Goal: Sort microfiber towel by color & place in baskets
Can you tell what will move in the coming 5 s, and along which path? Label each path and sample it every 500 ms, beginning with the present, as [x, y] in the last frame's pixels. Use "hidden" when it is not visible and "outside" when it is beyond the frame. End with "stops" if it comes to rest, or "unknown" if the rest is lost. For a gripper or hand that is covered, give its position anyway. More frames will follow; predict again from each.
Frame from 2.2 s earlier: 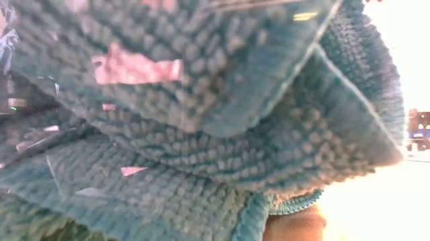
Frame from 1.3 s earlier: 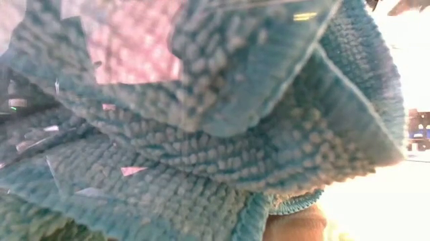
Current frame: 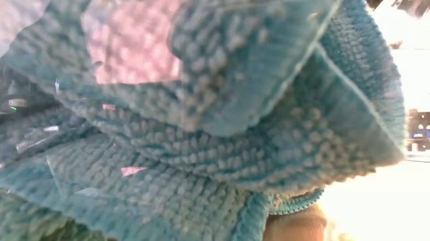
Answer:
blue microfiber towel: [202, 110] [204, 113] [208, 121] [189, 109] [185, 107] stops
green microfiber towel: [44, 222] [44, 222] hidden [106, 206] stops

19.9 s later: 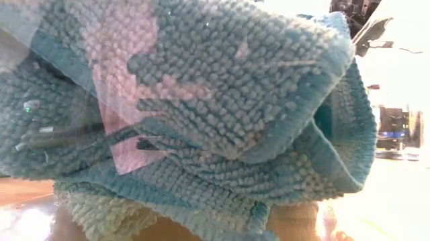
blue microfiber towel: [185, 107] [185, 107] [185, 107] [185, 107] [185, 107] [185, 108] [186, 110] [186, 111] [187, 125] [189, 132] [189, 124]
green microfiber towel: [106, 206] [106, 206] [106, 206] [106, 206] [106, 206] [107, 208] [108, 211] [109, 214] [108, 223] [109, 227] [111, 223]

